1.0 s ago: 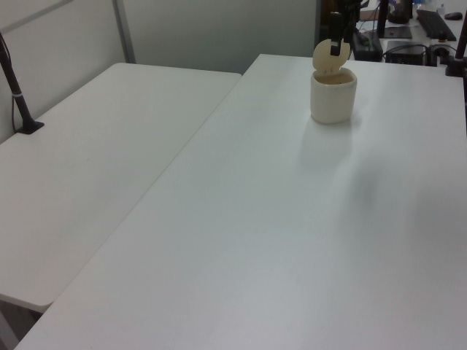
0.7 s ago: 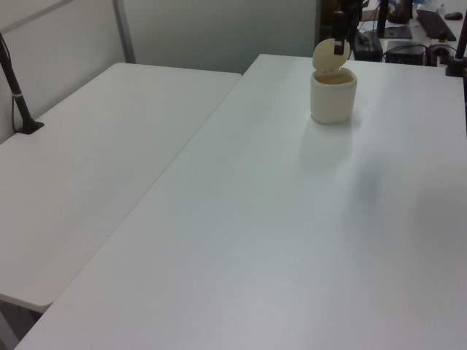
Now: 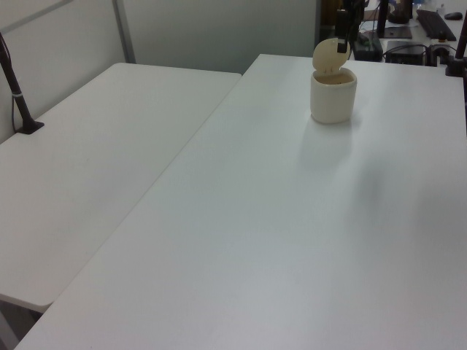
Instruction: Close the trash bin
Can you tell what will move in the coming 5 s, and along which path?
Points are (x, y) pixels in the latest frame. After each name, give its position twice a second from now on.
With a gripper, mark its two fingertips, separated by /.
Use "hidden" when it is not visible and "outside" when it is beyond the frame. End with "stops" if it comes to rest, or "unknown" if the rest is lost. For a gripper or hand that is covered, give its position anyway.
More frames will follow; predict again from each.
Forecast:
cream hinged bin lid: (331, 55) (331, 55) (331, 55) (331, 55) (331, 55) (334, 74) (333, 74) (335, 73) (336, 73) stops
gripper: (352, 41)/(342, 52) (346, 49)/(343, 51) (337, 32)/(336, 32) (331, 27)/(331, 27) (324, 44)/(324, 44) (326, 80)/(326, 80) (325, 84)/(325, 84) (329, 79)/(329, 79) stops

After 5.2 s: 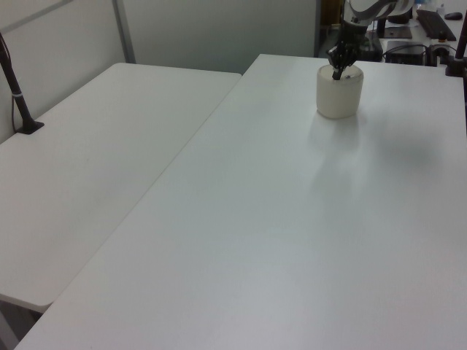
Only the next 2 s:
gripper: (336, 79)/(336, 79) (342, 69)/(337, 70) (344, 49)/(326, 57) (335, 47)/(320, 56) (339, 42)/(326, 51)

